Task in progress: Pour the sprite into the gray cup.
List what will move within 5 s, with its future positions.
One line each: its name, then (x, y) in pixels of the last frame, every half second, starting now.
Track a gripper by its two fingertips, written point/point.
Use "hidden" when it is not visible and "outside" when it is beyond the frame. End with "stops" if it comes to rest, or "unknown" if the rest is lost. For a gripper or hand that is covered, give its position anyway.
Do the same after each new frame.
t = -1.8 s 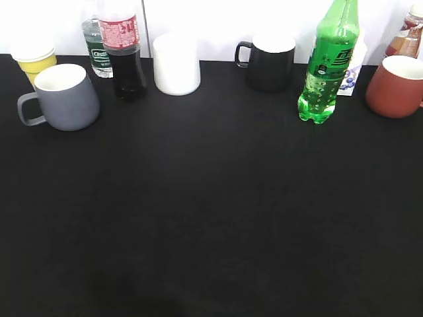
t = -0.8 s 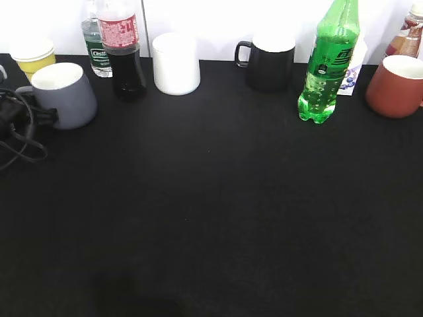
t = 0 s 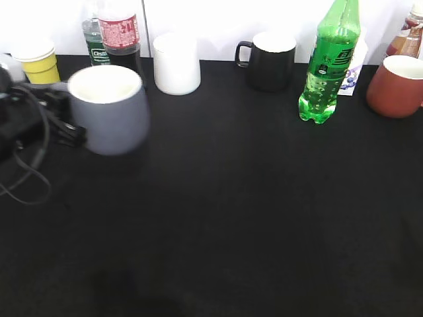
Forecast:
gray mug: (106, 110) (115, 111) (115, 110) (115, 110) (125, 121) (132, 136) (137, 152) stops
green Sprite bottle: (329, 61) (329, 61) (329, 61) (331, 61) (303, 41) (259, 42) (213, 56) (214, 57) (214, 58) (214, 57) (212, 54)
robot's left gripper: (74, 89)/(79, 91) (83, 89)/(88, 91) (84, 88)/(88, 90) (84, 89)/(89, 91) (93, 93)/(98, 95) (112, 108)/(116, 111) (115, 119)/(119, 122) stops
robot's right gripper: outside outside (341, 109)/(386, 106) (302, 76)/(340, 74) (298, 59)/(322, 53) (227, 68)/(238, 40) (237, 49)/(243, 20) (240, 43)/(242, 15) (240, 42)/(242, 14) (240, 41)/(242, 13) (238, 39)/(242, 11)

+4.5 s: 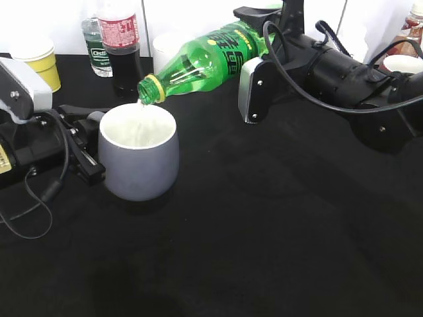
gray mug: (137, 151) (137, 153) (135, 146) (85, 107) (67, 95) stops
green Sprite bottle: (214, 57) (212, 54) (256, 17) (271, 26) (271, 26) (319, 25) (330, 59) (327, 60) stops
robot's left gripper: (116, 117)/(119, 120) (116, 117)/(119, 121) (112, 114)/(115, 117) (48, 96)/(53, 97) (35, 90)/(41, 90) outside/(19, 109) outside/(1, 89) outside/(1, 95) outside outside outside
robot's right gripper: (240, 41)/(242, 13) (238, 39)/(242, 10) (238, 33)/(258, 10) (242, 41)/(264, 38) (242, 41)/(264, 38) (297, 30)/(321, 28) (303, 76)/(325, 75) (308, 96)/(341, 93) (415, 177)/outside outside outside

